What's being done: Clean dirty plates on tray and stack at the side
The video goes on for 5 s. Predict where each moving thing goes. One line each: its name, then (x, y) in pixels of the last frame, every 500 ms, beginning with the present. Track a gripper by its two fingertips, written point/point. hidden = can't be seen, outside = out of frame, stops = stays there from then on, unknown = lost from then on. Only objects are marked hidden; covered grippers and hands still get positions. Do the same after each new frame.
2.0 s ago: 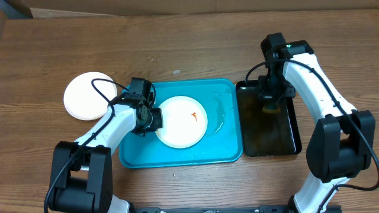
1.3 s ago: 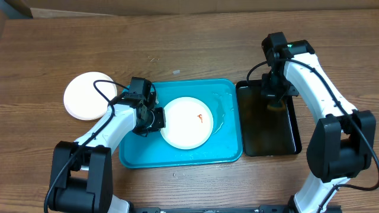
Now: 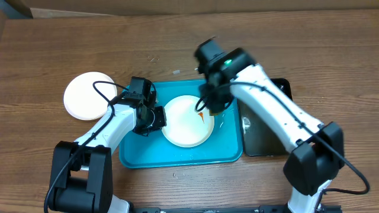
green and yellow sponge: (217, 106) (207, 116) (202, 120) (188, 115) (200, 106) (202, 115) (201, 117) (183, 117) (197, 109) (202, 110) (201, 117)
robot's right gripper: (215, 102)/(215, 102) (208, 112)/(208, 112) (199, 118)/(199, 118) (188, 114)/(188, 114) (202, 103)/(202, 103) (200, 114)/(200, 113) (199, 115)/(199, 115) (181, 118)/(181, 118) (199, 109)/(199, 109) (203, 110)/(203, 110) (200, 122)/(200, 122)

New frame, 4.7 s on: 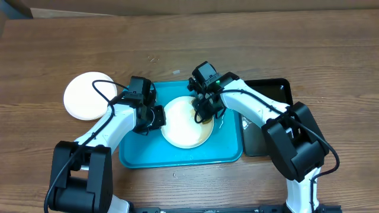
green and yellow sponge: (203, 112) (200, 119) (193, 121) (194, 104) (253, 92) (271, 101) (271, 106) (272, 106) (271, 104) stops
robot's right gripper: (203, 115)/(203, 115) (199, 124)/(199, 124) (190, 129)/(191, 129) (192, 107)/(192, 107) (264, 89)/(264, 89) (272, 101)/(272, 101) (263, 104)/(278, 106) (260, 109)/(278, 110) (257, 97)/(278, 99) (256, 81)/(282, 86) (298, 76)/(306, 80)

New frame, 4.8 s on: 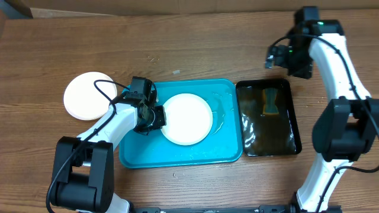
white plate with sauce stain: (187, 119) (187, 119) (187, 119) (187, 119) (183, 111) (195, 86) (254, 93) (259, 95) (210, 85) (124, 67) (76, 89)
robot's left gripper: (160, 124)/(162, 123) (160, 124)/(162, 123) (160, 124)/(162, 123) (161, 123)/(161, 123) (156, 113)/(156, 113) (169, 83)/(169, 83) (231, 84)/(231, 84) (257, 83)/(257, 83) (217, 73)/(217, 73) (95, 79)/(95, 79) (54, 107)/(54, 107)
robot's right gripper: (268, 68)/(294, 76) (306, 92)/(306, 92) (297, 103)/(297, 103) (301, 94)/(303, 95) (328, 80)/(351, 99) (334, 72)/(358, 91) stops

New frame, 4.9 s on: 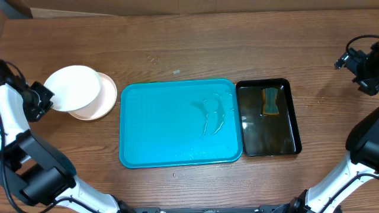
white plate with sauce stain: (72, 88) (92, 94) stops
robot's left gripper: (52, 106)/(52, 106) (68, 106)/(77, 95) (96, 95)/(109, 77) (113, 94)/(132, 80) (104, 97)/(126, 85) stops
robot's right gripper: (335, 70)/(359, 89) (335, 70)/(359, 89) (335, 70)/(359, 89) (335, 70)/(359, 89) (334, 70)/(358, 88) (317, 42)/(348, 57) (306, 54)/(348, 57) (338, 129)/outside (303, 116)/(341, 106) (282, 118)/(314, 110) (275, 119)/(305, 113)

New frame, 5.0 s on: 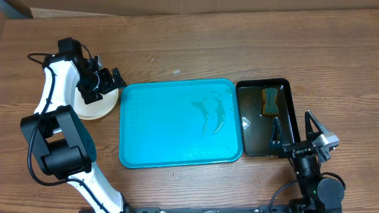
robot's left gripper: (104, 97)/(126, 85) (104, 97)/(126, 85) (104, 97)/(126, 85) (104, 97)/(126, 85) (104, 93)/(127, 82) (72, 68)/(107, 60) (81, 103)/(121, 101) (94, 112)/(131, 112) (89, 103)/(122, 104) (91, 117)/(119, 114) (102, 128)/(130, 122)
robot's right gripper: (275, 119)/(305, 113) (267, 125)/(299, 117) stops

